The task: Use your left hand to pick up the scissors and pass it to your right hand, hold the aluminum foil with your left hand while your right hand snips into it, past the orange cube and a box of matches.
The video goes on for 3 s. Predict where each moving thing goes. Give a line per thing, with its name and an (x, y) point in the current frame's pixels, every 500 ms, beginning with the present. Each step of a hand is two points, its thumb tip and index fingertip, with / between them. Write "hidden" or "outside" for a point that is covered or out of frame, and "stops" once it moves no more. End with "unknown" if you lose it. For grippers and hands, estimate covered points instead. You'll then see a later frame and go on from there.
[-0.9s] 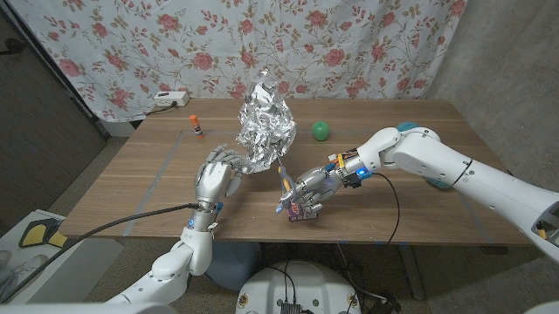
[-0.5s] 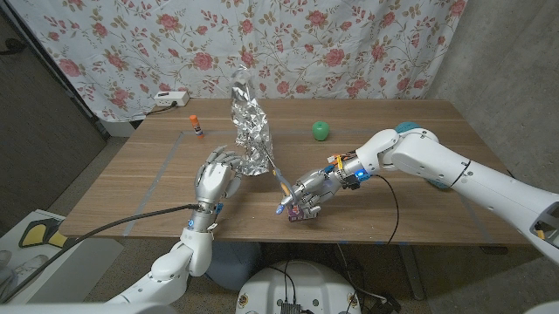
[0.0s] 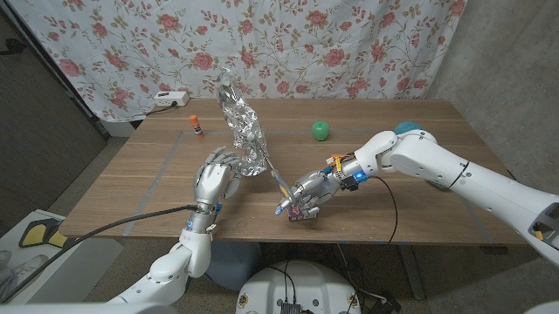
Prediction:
crumpled aluminum foil: (243, 127) (249, 130) (260, 136) (271, 142) (279, 147) stops
right robot hand: (278, 212)/(290, 203) (277, 212)/(290, 203) (277, 208)/(291, 199) (277, 204)/(291, 196) (278, 201)/(292, 192) (275, 200)/(290, 191) (270, 200)/(285, 192)

